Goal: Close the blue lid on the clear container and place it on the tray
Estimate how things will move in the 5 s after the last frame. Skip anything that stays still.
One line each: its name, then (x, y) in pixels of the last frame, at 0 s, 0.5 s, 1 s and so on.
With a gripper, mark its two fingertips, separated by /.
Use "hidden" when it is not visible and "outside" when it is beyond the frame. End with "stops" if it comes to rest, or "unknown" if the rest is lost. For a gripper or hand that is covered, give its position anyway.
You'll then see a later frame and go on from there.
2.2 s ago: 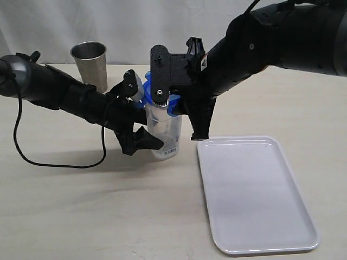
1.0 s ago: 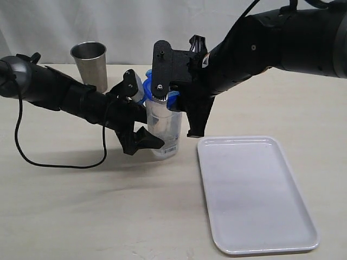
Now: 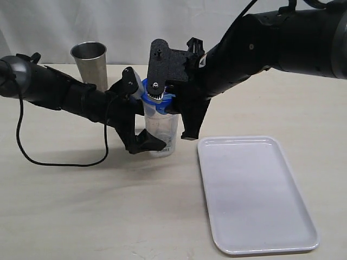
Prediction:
robot's left gripper: (156, 116)/(166, 148) (155, 110)/(169, 140) (158, 104)/(173, 133) (157, 104)/(172, 133) (155, 105)/(168, 137) (158, 110)/(173, 138) (159, 110)/(175, 135) (163, 118)/(173, 139) (162, 122)/(169, 146) stops
robot's right gripper: (170, 124)/(171, 105) (170, 124)/(171, 105) (169, 124)/(171, 105) (169, 124)/(171, 105) (169, 123)/(170, 104) (168, 123)/(170, 104) (168, 122)/(170, 103) (163, 107)/(173, 93) (183, 76)/(199, 71) (162, 76)/(178, 65) (159, 84)/(171, 75)

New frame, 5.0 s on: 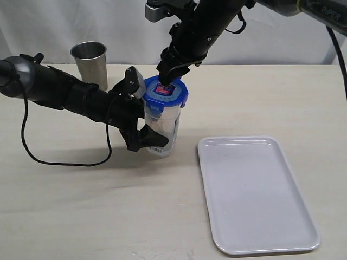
clear container with blue lid: (164, 116) (163, 118) (163, 119) (162, 121) (164, 121) (168, 121) (172, 121) (164, 121) stops
robot's left gripper: (162, 122)/(168, 145) (160, 123)/(166, 147) (161, 125)/(166, 149) (161, 127)/(165, 151) (162, 127)/(166, 151) (162, 129)/(164, 153) (150, 129)/(153, 155) (153, 124)/(159, 148) (167, 111)/(170, 134) (168, 116)/(172, 138) (167, 120)/(170, 142)
robot's right gripper: (159, 84)/(171, 75) (159, 90)/(174, 85) (159, 100)/(173, 101) (161, 102)/(175, 105) (169, 69)/(182, 65) (168, 105)/(169, 104) (169, 104)/(170, 103) (173, 93)/(175, 92) (173, 94)/(174, 92) (174, 91)/(175, 90) (194, 71)/(196, 70)

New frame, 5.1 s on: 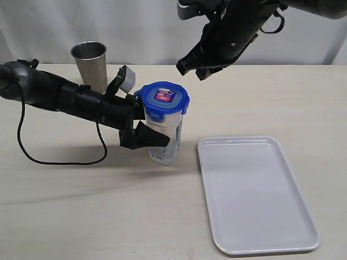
robot's left gripper: (167, 120)/(170, 142) (166, 125)/(168, 148) (164, 120)/(168, 142) (151, 118)/(155, 139) (141, 137)/(143, 150) (146, 157)/(146, 157) (161, 147)/(161, 147) (160, 147)/(160, 147) (160, 148)/(160, 148) (151, 142)/(151, 142) (135, 121)/(135, 121)
robot's right gripper: (197, 78)/(199, 77) (184, 102)/(186, 102) (186, 115)/(188, 115) (200, 111)/(202, 111) (199, 96)/(201, 95) (195, 107)/(197, 106) (187, 129)/(188, 129) (197, 98)/(198, 98) (190, 90)/(192, 89) (184, 93)/(186, 92) (216, 80)/(218, 79)

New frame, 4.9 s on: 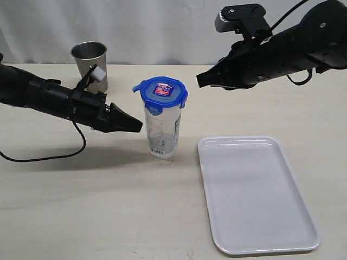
robot's left gripper: (143, 128)/(143, 128) (90, 101)/(90, 101) (149, 131)/(149, 131) (152, 129)/(152, 129) (151, 109)/(151, 109) (142, 113)/(142, 113) (132, 130)/(132, 130) (129, 147)/(129, 147) (126, 139)/(140, 166) (134, 139)/(150, 163) (139, 126)/(154, 151)
robot's right gripper: (210, 81)/(212, 81) (223, 74)/(225, 74) (202, 84)/(204, 84) (194, 91)/(195, 91) (191, 98)/(192, 97) (180, 102)/(181, 101) (189, 99)/(190, 98) (193, 92)/(194, 92) (193, 93)/(194, 92) (193, 92)/(194, 92) (196, 86)/(197, 86)

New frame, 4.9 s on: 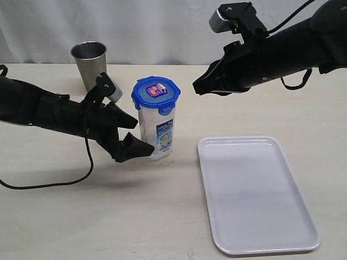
robot's left gripper: (138, 125)/(153, 150) (138, 127)/(153, 152) (137, 126)/(152, 152) (135, 130)/(148, 157) (123, 133)/(134, 165) (114, 144)/(139, 166) (108, 138)/(138, 158) (109, 136)/(139, 155) (104, 136)/(134, 155) (106, 132)/(137, 151) (106, 131)/(135, 151)

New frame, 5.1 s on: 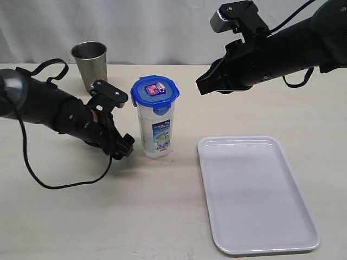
clear container with blue lid: (156, 116) (156, 116) (156, 116) (156, 116) (156, 116) (157, 117) (160, 120) (163, 125) (163, 128) (161, 124) (159, 116)
robot's left gripper: (102, 130)/(131, 150) (128, 114)/(150, 148) (137, 106)/(157, 134) (151, 105)/(168, 133) (164, 110)/(180, 140) (165, 110)/(180, 141) (168, 110)/(178, 138) (172, 115)/(176, 146) (173, 116)/(177, 147) (171, 116)/(174, 149) (166, 111)/(172, 143)
robot's right gripper: (199, 85)/(200, 84) (199, 85)/(200, 84) (199, 85)/(200, 84) (199, 84)/(200, 83) (200, 82)/(201, 82) (163, 53)/(172, 40) (158, 91)/(158, 71) (168, 112)/(165, 91) (167, 122)/(165, 104) (169, 136)/(167, 119) (167, 110)/(169, 95)

